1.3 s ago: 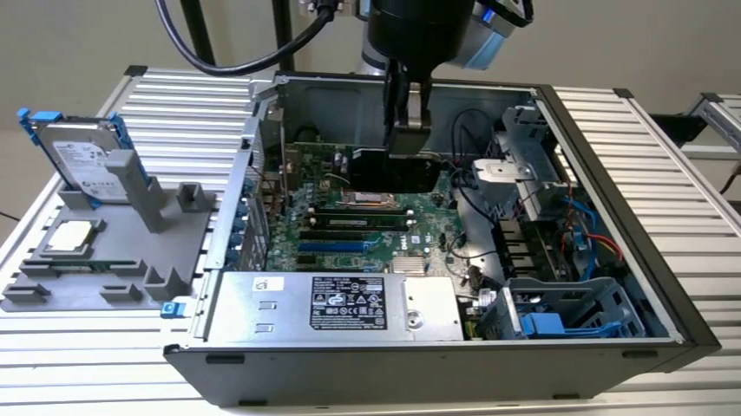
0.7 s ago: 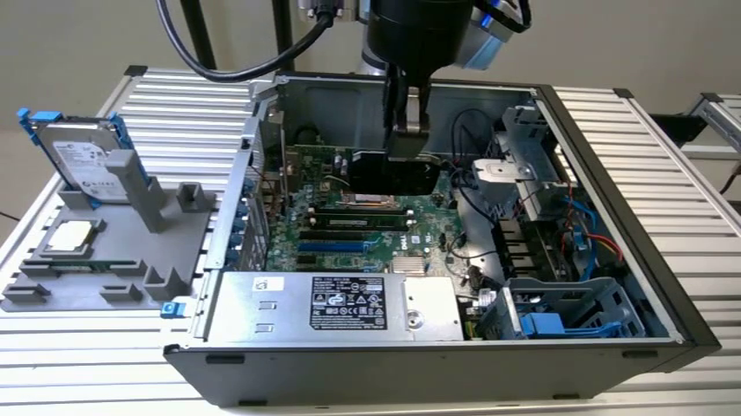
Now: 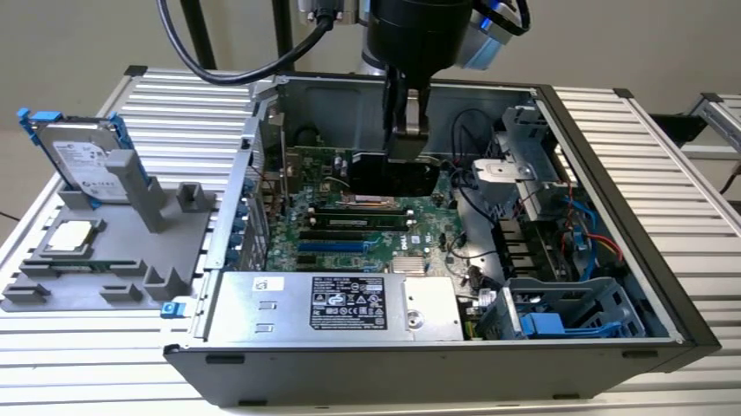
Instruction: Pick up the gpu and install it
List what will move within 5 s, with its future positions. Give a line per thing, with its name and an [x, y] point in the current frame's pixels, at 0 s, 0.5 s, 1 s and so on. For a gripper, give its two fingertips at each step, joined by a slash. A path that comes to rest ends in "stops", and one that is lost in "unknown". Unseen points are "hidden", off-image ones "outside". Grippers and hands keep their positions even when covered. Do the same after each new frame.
graphics card with black cooler: [360, 171] [360, 171] [360, 172] [360, 176] [360, 179] [359, 183] [357, 188] [355, 193] [353, 198] [350, 202] [348, 205]
gripper: [392, 166]/[392, 166] [392, 166]/[392, 166] [392, 166]/[392, 166] [391, 170]/[391, 170] [390, 175]/[390, 175] [389, 179]/[389, 179] [388, 184]/[388, 184] [386, 190]/[386, 190] [383, 195]/[383, 195] [380, 199]/[380, 199] [377, 203]/[377, 203]

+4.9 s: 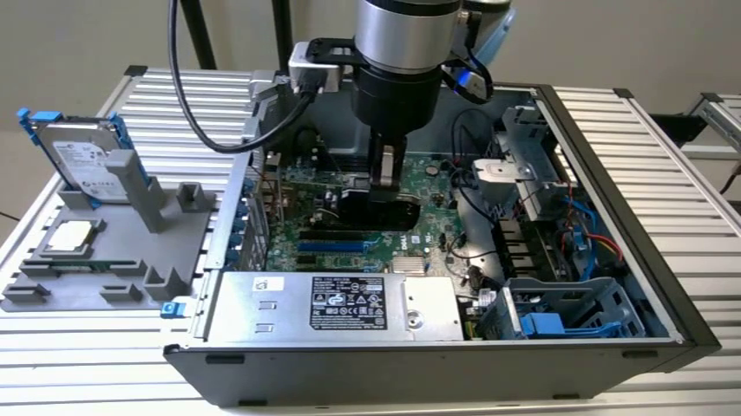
graphics card with black cooler: [348, 205] [348, 205] [347, 207] [344, 209] [340, 213] [338, 214] [336, 215] [334, 216] [332, 218] stops
gripper: [378, 202]/[378, 202] [376, 203]/[376, 203] [376, 204]/[376, 204] [373, 207]/[373, 207] [368, 211]/[368, 211] [366, 213]/[366, 213] [363, 213]/[363, 213] [361, 213]/[361, 213] [357, 215]/[357, 215] stops

